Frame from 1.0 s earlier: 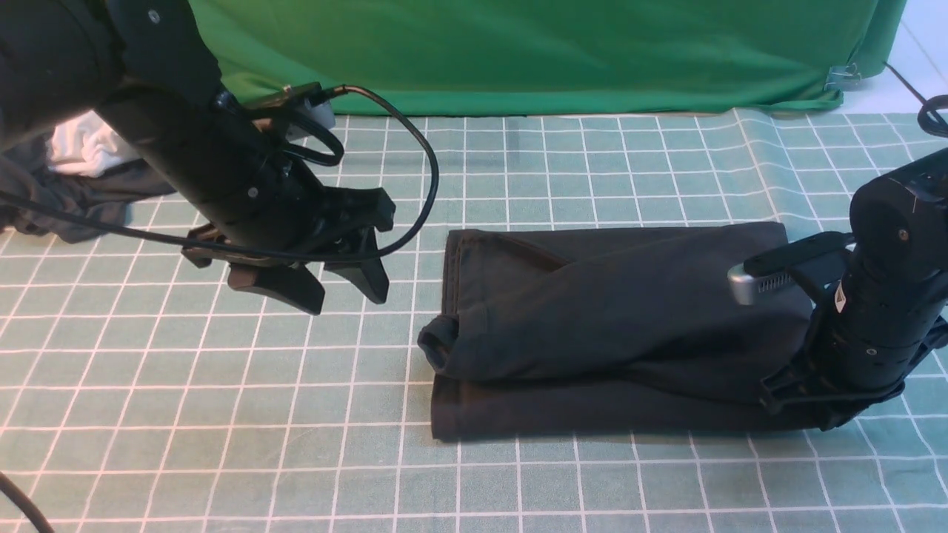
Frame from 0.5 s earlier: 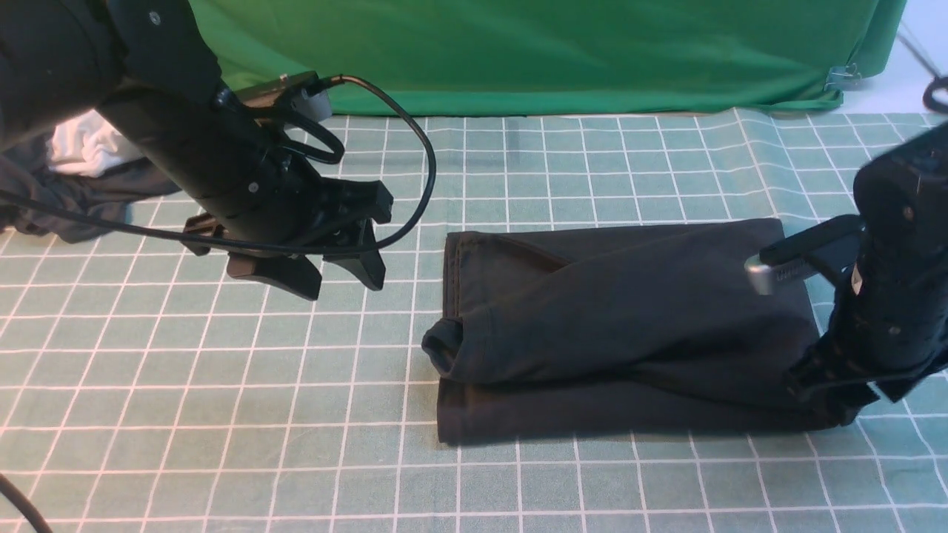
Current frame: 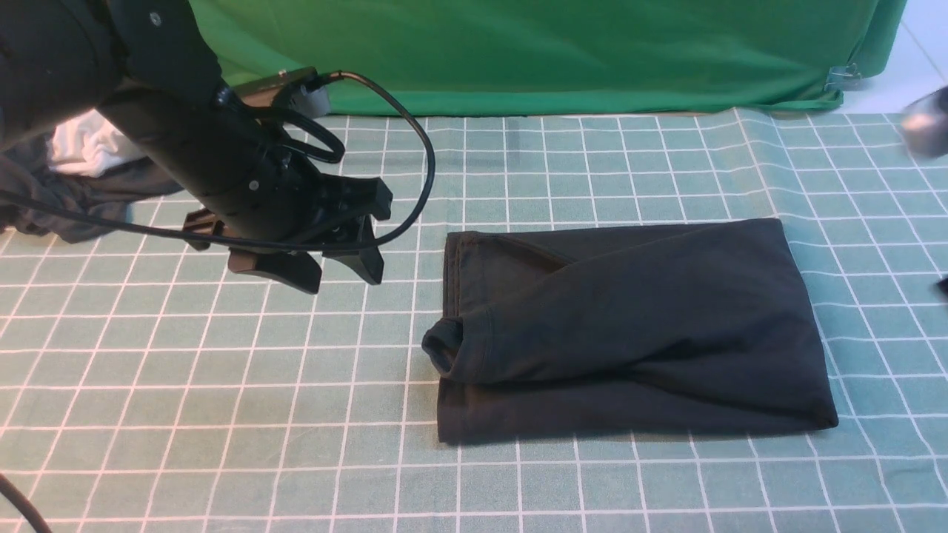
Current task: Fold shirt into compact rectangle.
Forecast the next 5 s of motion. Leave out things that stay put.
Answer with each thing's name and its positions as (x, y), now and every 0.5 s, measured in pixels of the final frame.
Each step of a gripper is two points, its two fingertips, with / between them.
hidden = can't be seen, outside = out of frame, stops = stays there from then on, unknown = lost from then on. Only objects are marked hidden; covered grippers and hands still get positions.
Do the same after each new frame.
robot's left gripper: (321, 280)/(372, 274) (346, 260)/(354, 259) (351, 248)/(353, 247) (349, 246)/(351, 246) (346, 240)/(348, 240) (346, 240)/(348, 240) (327, 244)/(329, 244) (165, 135)/(167, 136) (104, 373)/(106, 374) outside (33, 320)/(36, 320)

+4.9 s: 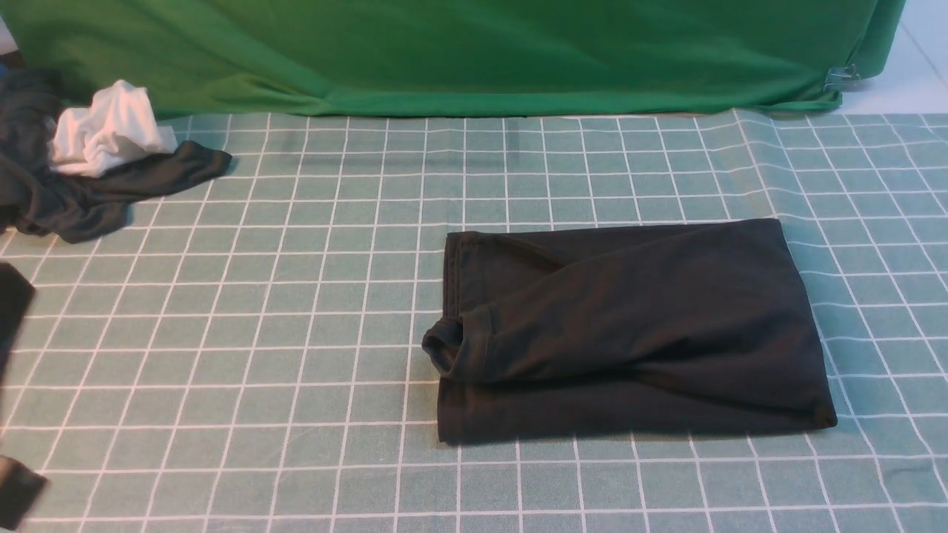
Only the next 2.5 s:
robot's left gripper: (1, 281)/(4, 282) (51, 434)/(54, 434) (59, 451)/(62, 451) stops

